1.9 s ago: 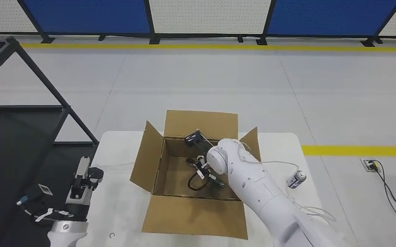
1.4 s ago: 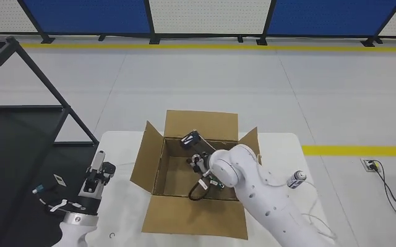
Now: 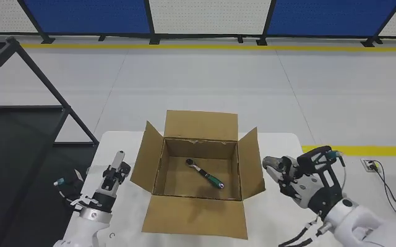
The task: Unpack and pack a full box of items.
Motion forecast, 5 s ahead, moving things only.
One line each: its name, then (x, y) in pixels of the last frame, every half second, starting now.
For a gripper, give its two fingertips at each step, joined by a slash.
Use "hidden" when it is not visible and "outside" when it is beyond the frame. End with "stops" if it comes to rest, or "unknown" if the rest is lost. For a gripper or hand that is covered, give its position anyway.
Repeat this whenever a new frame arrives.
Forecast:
silver metal socket: (275, 163) (283, 189) (281, 198) (280, 199) (279, 200) (279, 200) (279, 200) hidden hidden hidden (279, 200)
robot's left gripper: (122, 164)/(121, 152) (120, 163)/(118, 150) (116, 163)/(113, 150) (114, 164)/(110, 151) (113, 164)/(109, 152) (106, 166)/(99, 154) (81, 173)/(66, 161) (78, 174)/(63, 162) (88, 171)/(76, 159) (80, 174)/(66, 162) (83, 173)/(68, 160)
robot's right gripper: (269, 166)/(278, 162) (287, 191)/(295, 190) (279, 198)/(287, 197) (277, 201)/(285, 200) (275, 196)/(293, 194) (262, 168)/(296, 152) (202, 164)/(235, 138) (194, 162)/(224, 142) (193, 175)/(220, 151) (197, 183)/(220, 160) (192, 181)/(214, 162)

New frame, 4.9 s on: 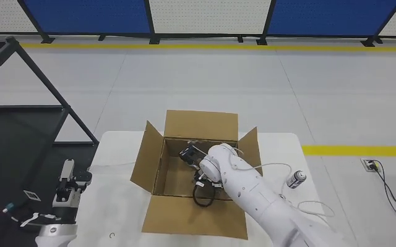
green-handled ratchet wrench: (205, 174) (205, 174) (205, 174) (205, 174) (205, 174) hidden hidden hidden (197, 161) (191, 156) (193, 161)
robot's left gripper: (83, 173)/(68, 160) (82, 174)/(67, 161) (82, 174)/(68, 161) (82, 174)/(68, 161) (82, 174)/(68, 162) (82, 174)/(67, 162) (80, 174)/(66, 162) (82, 173)/(68, 160) (93, 168)/(82, 155) (97, 167)/(87, 154) (95, 168)/(85, 156)
robot's right gripper: (193, 182)/(215, 162) (188, 172)/(212, 151) (188, 172)/(212, 152) (193, 181)/(213, 161) (198, 179)/(207, 169) (197, 181)/(205, 171) (199, 180)/(205, 174) (199, 172)/(200, 172) (195, 161)/(196, 161) (188, 155)/(188, 154) (193, 161)/(194, 161)

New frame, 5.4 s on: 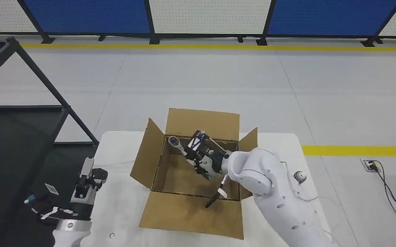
green-handled ratchet wrench: (189, 158) (236, 144) (303, 179) (301, 205) (298, 218) (291, 213) stops
robot's left gripper: (99, 170)/(89, 158) (114, 166)/(109, 153) (124, 159)/(120, 147) (121, 157)/(117, 144) (118, 158)/(114, 145) (115, 159)/(111, 146) (109, 158)/(101, 144) (107, 166)/(97, 157) (119, 170)/(113, 162) (122, 176)/(117, 168) (120, 176)/(111, 169)
robot's right gripper: (190, 158)/(190, 157) (233, 145)/(233, 144) (298, 176)/(299, 176) (297, 215)/(297, 215) (296, 214)/(297, 214) (287, 208)/(298, 209) (277, 187)/(303, 180) (266, 177)/(277, 163) (260, 179)/(270, 167) (243, 173)/(261, 162) (244, 163)/(257, 159)

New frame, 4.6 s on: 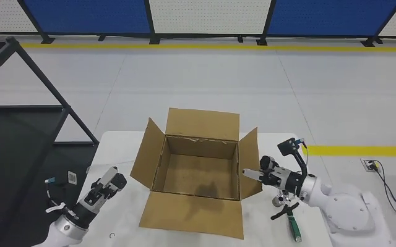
robot's left gripper: (121, 176)/(114, 168) (118, 176)/(110, 169) (115, 177)/(104, 170) (114, 177)/(104, 171) (108, 167)/(85, 159) (110, 165)/(87, 155) stops
robot's right gripper: (243, 172)/(263, 161) (245, 162)/(254, 159) (245, 163)/(250, 161) (243, 164)/(263, 156) (287, 178)/(306, 165) (294, 203)/(317, 190) (286, 212)/(318, 198) (286, 214)/(320, 204) (282, 213)/(315, 204) (285, 211)/(300, 207) (284, 211)/(297, 208)

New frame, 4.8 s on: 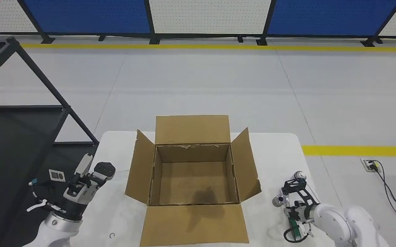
green-handled ratchet wrench: (290, 214) (295, 208) (301, 203) (304, 195) (297, 186) (269, 170) (235, 163) (202, 167) (194, 170) (196, 173) (197, 178)
robot's right gripper: (285, 211)/(299, 207) (285, 211)/(294, 209) (294, 205)/(295, 205) (300, 189)/(301, 188) (293, 180)/(294, 179) (276, 169)/(277, 168) (226, 156)/(227, 155) (196, 164)/(196, 163) (190, 168)/(191, 167) (193, 171)/(193, 171) (193, 174)/(193, 173)

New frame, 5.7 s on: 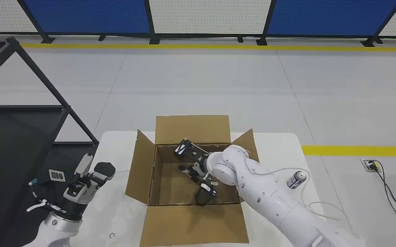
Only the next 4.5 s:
silver metal socket: hidden hidden (279, 200) (279, 200) (279, 200) (279, 200) (276, 173) (254, 162) (222, 162) (189, 162)
robot's right gripper: (183, 174)/(198, 155) (191, 183)/(215, 148) (252, 182)/(291, 154) (281, 212)/(315, 199) (268, 204)/(296, 196) (275, 198)/(281, 196) (277, 172)/(284, 168) (233, 152)/(239, 145) (183, 158)/(187, 151) (181, 161)/(185, 155)

